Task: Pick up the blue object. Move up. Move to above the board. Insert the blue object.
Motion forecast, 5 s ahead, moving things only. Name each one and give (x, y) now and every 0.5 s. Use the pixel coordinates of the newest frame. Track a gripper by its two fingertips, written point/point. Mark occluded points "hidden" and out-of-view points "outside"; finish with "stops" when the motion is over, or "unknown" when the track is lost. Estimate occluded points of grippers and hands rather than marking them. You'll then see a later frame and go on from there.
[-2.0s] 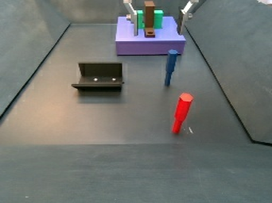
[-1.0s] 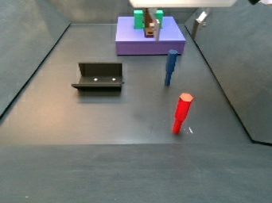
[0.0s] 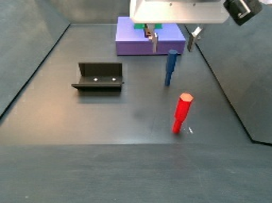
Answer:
blue hexagonal peg: (170, 68) (170, 68) (170, 68) (170, 68) (170, 68) (172, 68) (173, 68) (174, 68) (174, 66) (175, 63) (178, 37)
gripper: (154, 51)/(187, 51) (155, 60)/(186, 60) (156, 64)/(188, 64) (157, 65)/(188, 65) (156, 64)/(188, 64) (156, 65)/(188, 65) (162, 64)/(182, 65) (166, 63)/(180, 63) (166, 63)/(181, 63) (167, 60)/(181, 61) (169, 32)/(186, 33)

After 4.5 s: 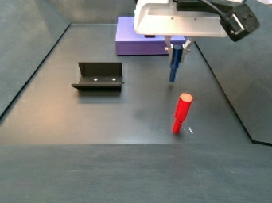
blue hexagonal peg: (175, 63) (178, 37) (187, 2) hidden hidden hidden (142, 1) (145, 1) (147, 1) stops
gripper: (167, 60)/(181, 61) (169, 32)/(186, 33) outside outside outside outside outside outside outside outside outside

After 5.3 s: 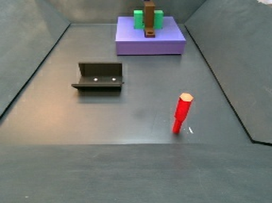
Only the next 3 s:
blue hexagonal peg: (147, 3) (147, 4) (147, 6) (147, 7) (147, 8) stops
gripper: outside (141, 1)/(151, 1) (141, 5)/(151, 5) (141, 4)/(150, 4) (140, 7)/(150, 7) stops

